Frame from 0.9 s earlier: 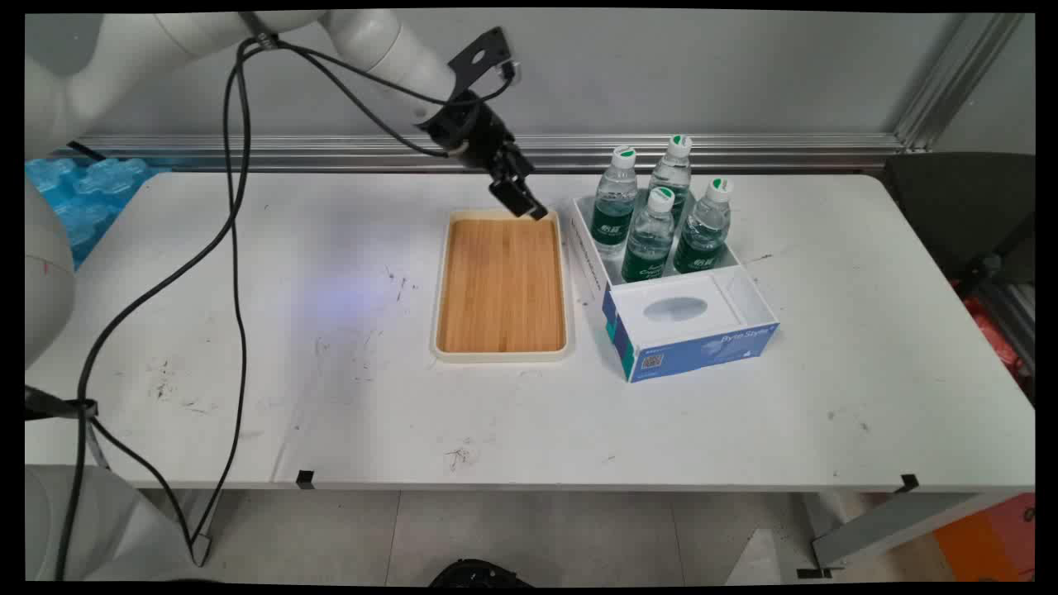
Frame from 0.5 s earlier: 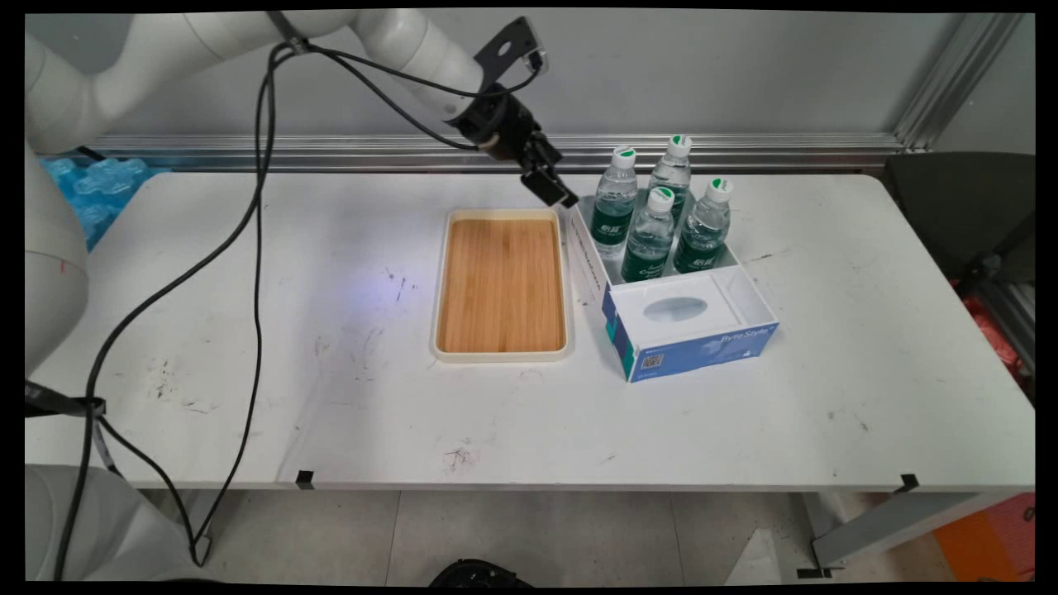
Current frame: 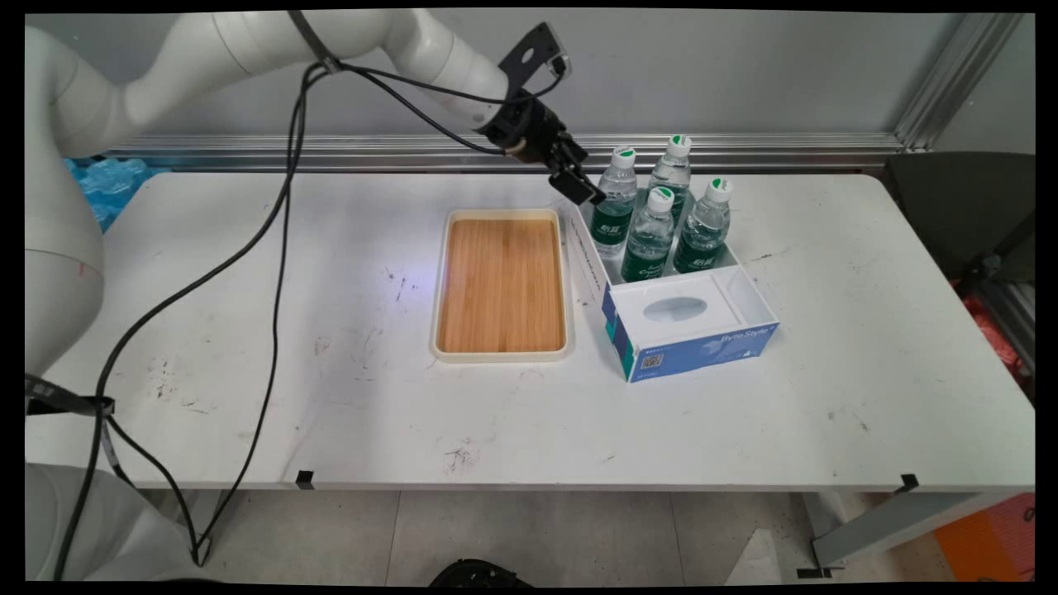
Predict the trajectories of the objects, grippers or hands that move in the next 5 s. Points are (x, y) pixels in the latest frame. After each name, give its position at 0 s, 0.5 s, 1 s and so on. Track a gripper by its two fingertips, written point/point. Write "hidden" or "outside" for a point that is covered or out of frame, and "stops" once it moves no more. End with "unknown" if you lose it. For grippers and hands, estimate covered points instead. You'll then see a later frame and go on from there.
water bottle with green label: (613, 205) (613, 205) (616, 204) (623, 192) (615, 175) (590, 194) (564, 214) (547, 231) (547, 246) (547, 261) (547, 269)
black robot gripper: (597, 202)/(600, 193) (614, 203)/(616, 173) (627, 200)/(624, 178) (634, 190)/(631, 171) (627, 172)/(627, 152) (600, 191)/(601, 169) (573, 210)/(576, 186) (555, 228)/(558, 202) (554, 244)/(557, 217) (553, 260)/(556, 232) (552, 269)/(555, 241)

